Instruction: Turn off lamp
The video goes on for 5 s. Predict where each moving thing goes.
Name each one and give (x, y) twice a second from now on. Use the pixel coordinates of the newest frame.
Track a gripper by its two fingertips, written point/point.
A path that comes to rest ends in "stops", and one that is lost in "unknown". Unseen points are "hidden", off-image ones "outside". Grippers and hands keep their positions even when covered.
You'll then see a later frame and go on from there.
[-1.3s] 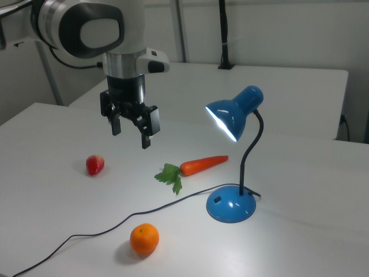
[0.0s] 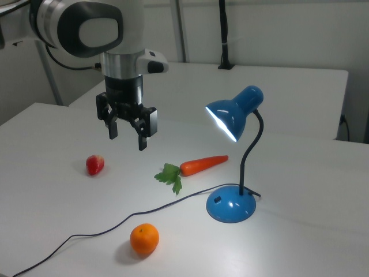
robot gripper: (113, 137)/(142, 148) (131, 148)/(137, 151) (146, 150)/(150, 153) (160, 153)/(163, 155) (174, 160)/(177, 162) (187, 170)/(190, 172) (200, 180)/(203, 182) (204, 186)/(207, 187) (206, 190)/(209, 190) (208, 194)/(212, 194) (208, 202)/(213, 200)

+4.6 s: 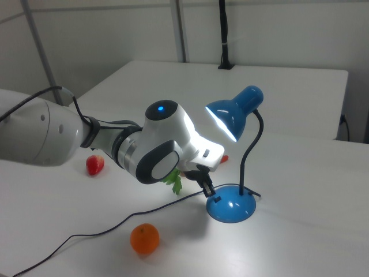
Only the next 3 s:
robot gripper: (208, 196)/(212, 194) (208, 204)/(213, 202) (191, 199)/(195, 198) (174, 194)/(177, 194) (155, 187)/(159, 189) (124, 167)/(140, 174) (93, 146)/(122, 159)

